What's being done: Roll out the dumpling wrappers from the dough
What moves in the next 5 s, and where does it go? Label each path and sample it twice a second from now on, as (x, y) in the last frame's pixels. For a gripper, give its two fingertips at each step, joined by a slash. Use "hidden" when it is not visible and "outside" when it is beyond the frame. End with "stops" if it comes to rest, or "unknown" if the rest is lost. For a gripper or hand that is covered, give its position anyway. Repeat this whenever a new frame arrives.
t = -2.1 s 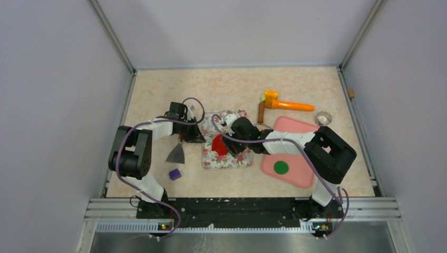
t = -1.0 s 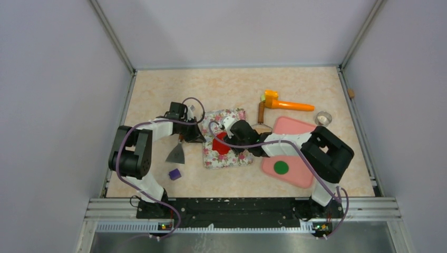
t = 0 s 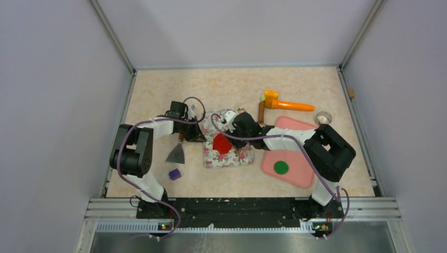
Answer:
robot's right gripper: (232, 143)/(238, 136) (233, 145)/(238, 134) (234, 146)/(238, 136) (234, 147)/(238, 137) (235, 136)/(237, 132) (229, 132)/(230, 129) (235, 146)/(234, 139) (234, 145)/(233, 138) (234, 139)/(234, 138) (219, 124)/(219, 123) (207, 128)/(207, 128)

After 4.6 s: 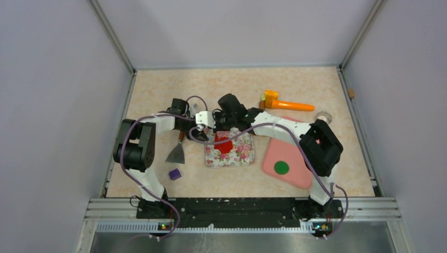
red dough strip: (221, 142) (222, 133) (223, 125) (221, 121) (225, 125) (227, 127) (230, 129) stops
robot's left gripper: (208, 140)/(208, 140) (208, 140)/(208, 140) (208, 140)/(208, 140) (208, 140)/(208, 140) (208, 140)/(208, 140) (208, 139)/(211, 138) (209, 130)/(214, 128) (192, 124)/(201, 124) (173, 129)/(184, 132) (176, 137)/(185, 140) (180, 139)/(184, 140)
robot's right gripper: (214, 124)/(214, 124) (211, 126)/(210, 125) (227, 110)/(227, 109) (228, 107)/(228, 106) (230, 114)/(233, 109) (226, 113)/(232, 109) (226, 107)/(233, 104) (242, 110)/(246, 106) (254, 110)/(260, 104) (259, 109)/(266, 103) (259, 109)/(267, 104)

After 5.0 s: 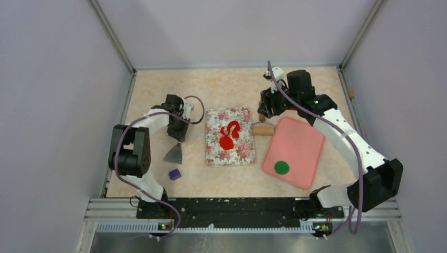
red dough strip: (231, 129) (231, 129) (231, 129) (231, 129) (231, 129) (231, 129) (231, 129) (231, 129) (231, 129) (226, 129) (220, 129)
metal scraper with wooden handle: (179, 143) (188, 143) (195, 148) (198, 148) (199, 148) (199, 148) (205, 145) (239, 127) (270, 113) (264, 122) (258, 129)
robot's left gripper: (180, 139)/(184, 140) (190, 135)/(192, 137) (197, 145)/(200, 147) (201, 146)/(203, 149) (202, 145)/(203, 148) (202, 145)/(204, 147) (201, 144)/(204, 148) (194, 123)/(201, 129) (200, 131)/(207, 130) (205, 129)/(206, 128) (191, 137)/(191, 137)
robot's right gripper: (259, 110)/(267, 105) (241, 117)/(249, 115) (209, 119)/(217, 119) (205, 133)/(211, 133) (204, 136)/(210, 136) (204, 139)/(208, 138) (206, 137)/(207, 137) (235, 102)/(236, 101) (280, 108)/(283, 109) (282, 122)/(285, 122) (268, 127)/(270, 127)

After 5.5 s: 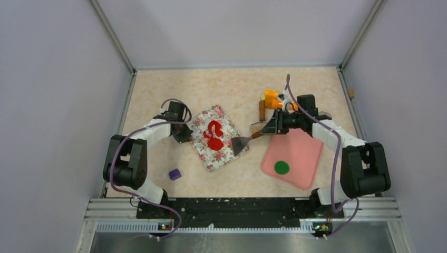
red dough disc: (215, 144) (215, 144) (215, 144) (215, 144) (215, 143) (217, 140) (221, 133) (229, 125) (265, 127) (275, 130) (281, 143)
metal scraper with wooden handle: (252, 138) (248, 138) (245, 139) (242, 138) (239, 136) (241, 134) (246, 129) (254, 123) (288, 126) (299, 129) (305, 138)
robot's left gripper: (190, 139)/(190, 139) (190, 139)/(190, 139) (190, 139)/(190, 139) (191, 139)/(191, 139) (191, 139)/(191, 139) (190, 139)/(190, 139) (190, 135)/(191, 135) (189, 119)/(194, 117) (190, 116)/(195, 114) stops
robot's right gripper: (261, 132)/(263, 132) (259, 134)/(261, 134) (254, 134)/(256, 134) (251, 132)/(253, 132) (247, 131)/(248, 131) (245, 129)/(246, 130) (242, 128)/(243, 129) (268, 115)/(268, 116) (304, 121)/(305, 121) (314, 125)/(316, 125) (319, 131)/(320, 132)

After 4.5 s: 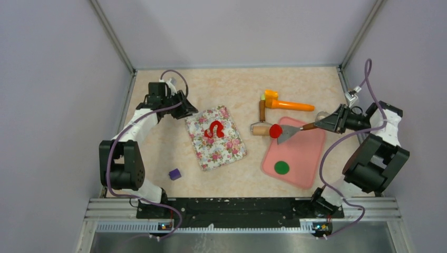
floral tray: (216, 138) (216, 138) (216, 138) (216, 138) (216, 138) (216, 138) (216, 138) (216, 135) (215, 127) stops
red dough disc: (275, 131) (281, 144) (281, 151) (284, 151) stops
red dough strip: (214, 129) (214, 129) (214, 129) (214, 129) (214, 129) (214, 129) (214, 129) (215, 126) (215, 119) stops
metal scraper with wooden handle: (300, 129) (305, 139) (304, 146) (307, 143) (307, 135) (294, 121) (281, 107) (273, 121) (256, 146) (243, 160) (241, 165)
robot's left gripper: (193, 113)/(197, 111) (191, 114)/(195, 111) (190, 114)/(194, 112) (190, 116)/(195, 114) (191, 115)/(195, 113) (186, 118)/(191, 116) (186, 136)/(191, 133) (193, 136)/(193, 136) (193, 119)/(193, 119) (187, 123)/(194, 122) (186, 128)/(193, 126)
robot's right gripper: (315, 124)/(316, 125) (318, 133)/(319, 133) (316, 141)/(317, 141) (320, 137)/(322, 138) (318, 129)/(321, 128) (319, 99)/(323, 98) (293, 101)/(295, 100) (288, 111)/(291, 110) (264, 139)/(265, 138) (248, 151)/(249, 150) (246, 157)/(248, 155)

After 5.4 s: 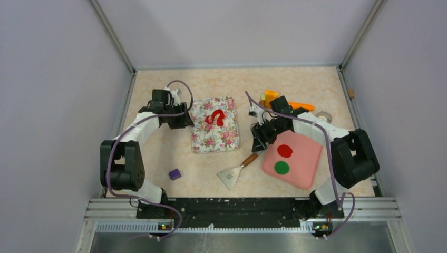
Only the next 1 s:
robot's left gripper: (186, 126)/(193, 125) (183, 110)/(191, 109) (168, 88)/(187, 91)
robot's right gripper: (253, 151)/(258, 144) (259, 125)/(268, 114) (271, 91)/(290, 84)

